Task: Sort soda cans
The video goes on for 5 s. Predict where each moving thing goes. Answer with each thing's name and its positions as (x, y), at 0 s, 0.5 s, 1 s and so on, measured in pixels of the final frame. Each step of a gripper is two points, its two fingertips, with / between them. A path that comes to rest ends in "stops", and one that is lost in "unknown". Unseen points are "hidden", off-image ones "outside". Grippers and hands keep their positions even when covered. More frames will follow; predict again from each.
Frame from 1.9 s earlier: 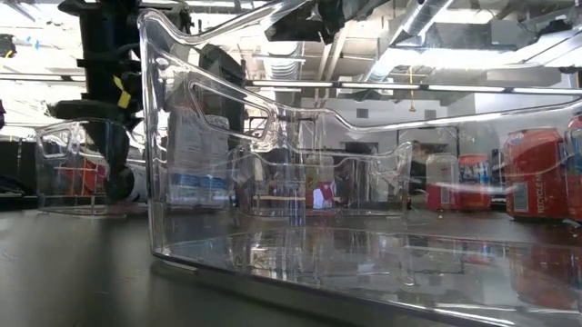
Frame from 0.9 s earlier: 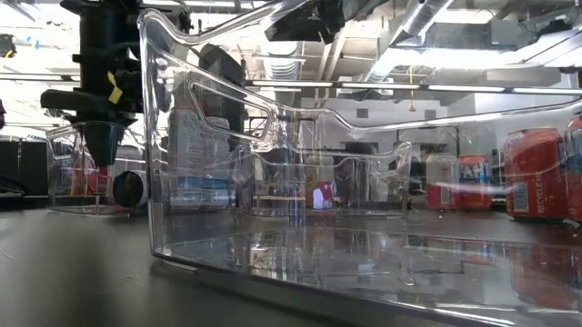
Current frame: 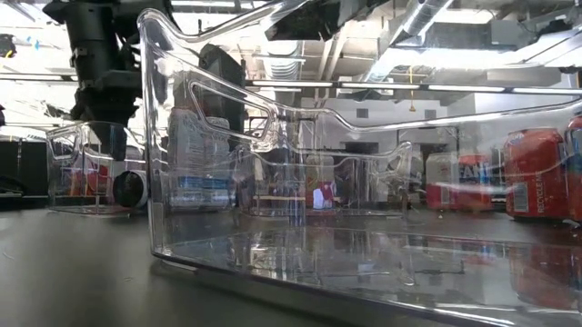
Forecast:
clear plastic bin: (138, 168) (138, 168) (138, 168) (139, 168) (141, 168) (144, 169) (144, 169) (146, 169) (150, 169) (155, 170) (161, 171)
silver can with dark end: (129, 189) (129, 189) (130, 188) (130, 186) (131, 185) (133, 187) (134, 189) (135, 189) (141, 189) (147, 189) (156, 189)
robot's left gripper: (121, 157)/(121, 157) (112, 178)/(112, 178) (122, 179)/(122, 179) (125, 178)/(125, 178) (126, 170)/(126, 170) (130, 168)/(130, 168) (112, 184)/(112, 184) (129, 177)/(129, 177) (140, 175)/(140, 175) (143, 171)/(143, 171) (153, 166)/(153, 166)

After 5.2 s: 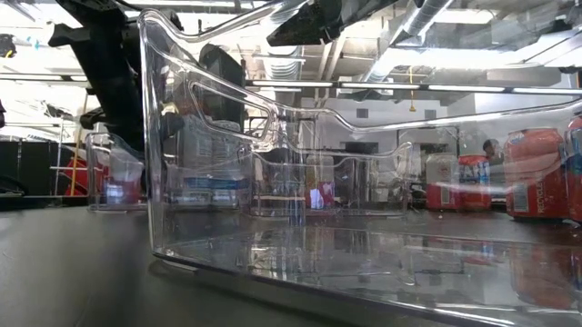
clear plastic bin: (164, 171) (169, 172) (176, 172) (184, 173) (188, 173) (192, 173) stops
silver and blue can: (198, 163) (202, 163) (208, 164) (215, 164) (218, 165) stops
silver can with dark end: (160, 189) (166, 189) (172, 189) (178, 189) (181, 189) (184, 189) stops
robot's left gripper: (155, 163)/(155, 163) (162, 159)/(162, 159) (174, 155)/(174, 155) (186, 150)/(186, 150) (199, 140)/(199, 140) (207, 134)/(207, 134) (209, 134)/(209, 134) (213, 132)/(213, 132) (217, 130)/(217, 130) (221, 127)/(221, 127) (244, 135)/(244, 135)

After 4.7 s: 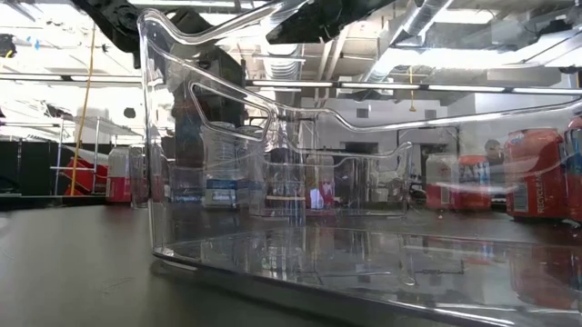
robot's left gripper: (229, 129)/(229, 129) (247, 131)/(247, 131) (243, 131)/(243, 131) (246, 131)/(246, 131) (255, 138)/(255, 138) (256, 127)/(256, 127) (251, 86)/(251, 86) (213, 48)/(213, 48) (199, 49)/(199, 49) (196, 51)/(196, 51) (196, 53)/(196, 53)
robot's right gripper: (269, 38)/(272, 41) (272, 43)/(274, 46) (271, 43)/(274, 45) (270, 40)/(273, 43) (271, 43)/(274, 46) (271, 43)/(274, 45) (284, 27)/(286, 31) (352, 23)/(356, 33) (324, 90)/(338, 98) (311, 138)/(329, 143) (308, 158)/(329, 163)

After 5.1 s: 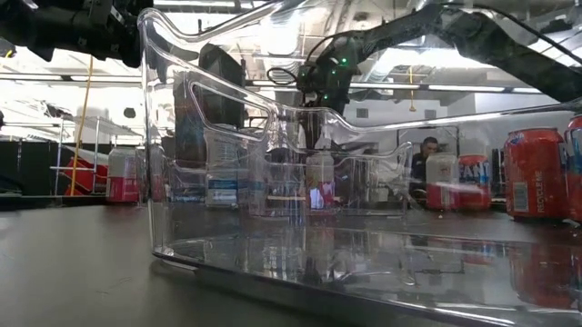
pink and white can: (320, 182) (320, 182) (317, 181) (314, 171) (318, 121) (325, 90) (339, 135) (350, 172) stops
robot's right gripper: (307, 157)/(328, 162) (304, 173)/(324, 177) (301, 177)/(318, 180) (303, 172)/(319, 175) (309, 100)/(324, 107) (315, 86)/(330, 95) (332, 135)/(352, 140) (336, 164)/(356, 168) (336, 167)/(359, 170) (337, 168)/(362, 170) (336, 168)/(364, 170)

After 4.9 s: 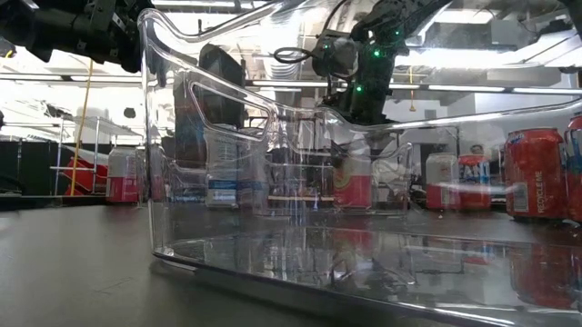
pink and white can: (442, 182) (442, 182) (442, 182) (442, 182) (442, 182) (442, 182) (440, 182) (433, 182) (425, 169) (418, 153) (397, 93)
robot's right gripper: (336, 169)/(364, 170) (335, 158)/(363, 157) (333, 133)/(360, 133) (377, 108)/(407, 106) (412, 134)/(446, 126) (421, 157)/(457, 152) (420, 171)/(456, 166) (413, 180)/(448, 175) (413, 179)/(441, 176) (400, 152)/(425, 150) (381, 82)/(403, 89)

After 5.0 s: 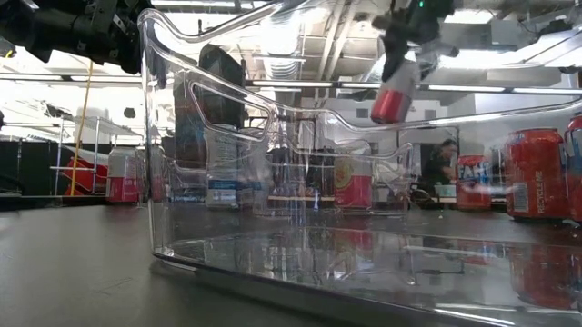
pink and white can: (397, 93) (335, 63) (314, 116) (314, 134) (315, 151) (316, 168) (316, 169) (317, 172) stops
robot's right gripper: (381, 82)/(403, 89) (325, 47)/(341, 61) (302, 106)/(317, 111) (297, 145)/(311, 145) (300, 160)/(317, 158) (299, 160)/(319, 156) (299, 160)/(322, 156) (301, 161)/(326, 155) (299, 158)/(323, 152) (299, 153)/(324, 145) (299, 139)/(324, 132)

